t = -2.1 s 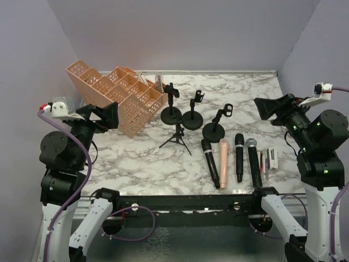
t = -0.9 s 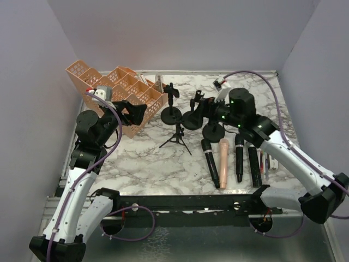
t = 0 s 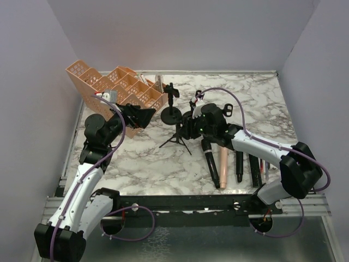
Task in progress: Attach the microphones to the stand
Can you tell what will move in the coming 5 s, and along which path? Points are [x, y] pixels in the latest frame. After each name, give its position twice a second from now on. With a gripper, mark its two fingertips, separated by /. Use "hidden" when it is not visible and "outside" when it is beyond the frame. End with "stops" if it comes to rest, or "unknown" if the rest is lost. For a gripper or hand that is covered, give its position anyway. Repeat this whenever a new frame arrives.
black tripod microphone stand: [177, 137] [174, 138] [175, 139] [174, 142] [173, 144] [172, 146] [172, 146] [173, 146] [172, 145] [172, 145] [178, 145]
robot's left gripper: [141, 105]/[155, 108] [144, 113]/[156, 116] [161, 132]/[172, 134] [167, 134]/[176, 138] [173, 137]/[179, 141] [175, 139]/[177, 140] [176, 139]/[177, 141] [176, 138]/[178, 139] [175, 138]/[177, 139] [175, 137]/[177, 138] [180, 136]/[182, 137]
robot's right gripper: [177, 133]/[182, 131] [177, 131]/[179, 130] [178, 130]/[180, 130] [176, 130]/[177, 130] [174, 134]/[176, 134] [170, 134]/[174, 133] [173, 133]/[175, 132] [173, 131]/[176, 131] [173, 130]/[177, 130] [172, 131]/[174, 131] [178, 130]/[179, 128]

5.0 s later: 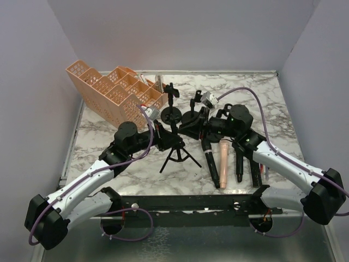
black tripod microphone stand: [178, 145] [176, 143] [176, 142] [176, 143] [177, 144] [177, 144] [176, 143] [176, 141] [175, 132] stops
robot's right gripper: [178, 131]/[179, 128] [178, 119]/[186, 117] [175, 125]/[178, 126] [174, 126]/[175, 127] [177, 131]/[178, 128] [176, 129]/[181, 123] [171, 126]/[176, 122] [171, 121]/[173, 120] [172, 98]/[175, 97] [172, 91]/[175, 90] [172, 103]/[174, 101]

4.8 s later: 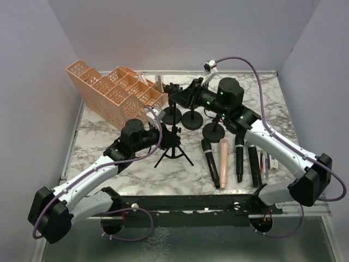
black tripod microphone stand: [173, 130] [174, 129] [175, 133] [176, 141] [175, 142] [175, 143] [176, 142] [175, 142] [176, 137] stops
robot's left gripper: [178, 136]/[180, 137] [178, 136]/[181, 139] [172, 128]/[183, 138] [179, 123]/[183, 126] [181, 125]/[181, 125] [184, 130]/[184, 131] [187, 130]/[187, 131] [185, 129]/[185, 129] [176, 120]/[176, 120] [178, 122]/[179, 123] [179, 123]/[180, 124]
robot's right gripper: [171, 95]/[174, 95] [174, 98]/[176, 96] [171, 102]/[172, 100] [170, 109]/[171, 108] [172, 120]/[177, 113] [182, 145]/[184, 135] [181, 149]/[181, 143] [179, 143]/[179, 143] [176, 130]/[178, 133] [185, 137]/[189, 129] [182, 144]/[184, 134]

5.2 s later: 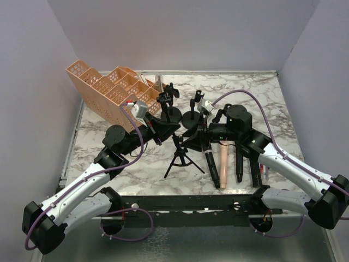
robot's left gripper: [179, 123]/[180, 124] [178, 122]/[178, 122] [173, 120]/[174, 120] [174, 122]/[175, 123] [175, 123]/[176, 123] [174, 122]/[175, 123] [173, 121]/[173, 122] [174, 123]/[174, 123] [175, 124]/[176, 125] [173, 122]/[174, 122] [172, 122]/[173, 122]
robot's right gripper: [180, 145]/[182, 136] [178, 135]/[179, 135] [177, 132]/[179, 133] [179, 135]/[183, 127] [176, 140]/[178, 133] [174, 137]/[176, 136] [173, 130]/[178, 133] [174, 139]/[178, 130] [174, 141]/[175, 138] [174, 132]/[175, 132] [174, 128]/[179, 128]

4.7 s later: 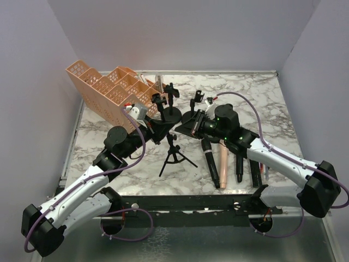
black tripod microphone stand: [171, 138] [171, 138] [170, 137] [170, 137] [168, 135] [166, 133] [164, 137] [161, 139] stops
robot's left gripper: [173, 122]/[173, 122] [172, 122]/[173, 122] [172, 122]/[173, 122] [172, 120]/[172, 121] [170, 119]/[170, 119] [169, 118]/[170, 119] [170, 126]/[171, 126] [163, 124]/[169, 130] [148, 122]/[161, 127] [142, 128]/[157, 132] [139, 131]/[157, 139]
robot's right gripper: [176, 129]/[176, 130] [174, 134]/[178, 130] [173, 139]/[176, 135] [172, 136]/[173, 135] [171, 131]/[173, 133] [179, 122]/[186, 125] [185, 122]/[194, 124] [186, 122]/[195, 124] [197, 126]/[208, 127] [199, 140]/[212, 139] [202, 156]/[215, 155]

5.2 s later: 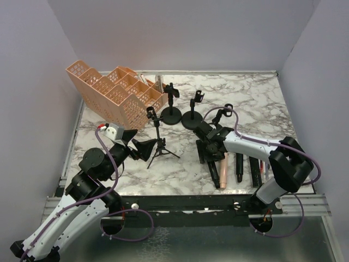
black microphone with white band: [210, 163] [206, 164] [198, 143] [175, 99] [155, 70] [148, 78] [147, 83] [146, 90] [148, 91] [146, 90] [145, 88]
robot's left gripper: [139, 130]/[156, 139] [139, 130]/[157, 139] [136, 131]/[154, 138] [140, 134]/[156, 139] [149, 129]/[162, 134] [152, 126]/[162, 130] [154, 125]/[162, 129] [156, 125]/[163, 129] stops
robot's right gripper: [203, 162]/[215, 160] [202, 162]/[208, 161] [193, 139]/[199, 138] [174, 69]/[180, 66] [144, 76]/[149, 71] [140, 81]/[144, 76] [140, 86]/[143, 80] [140, 93]/[142, 87] [141, 95]/[144, 89] [139, 96]/[142, 90] [139, 94]/[143, 88]

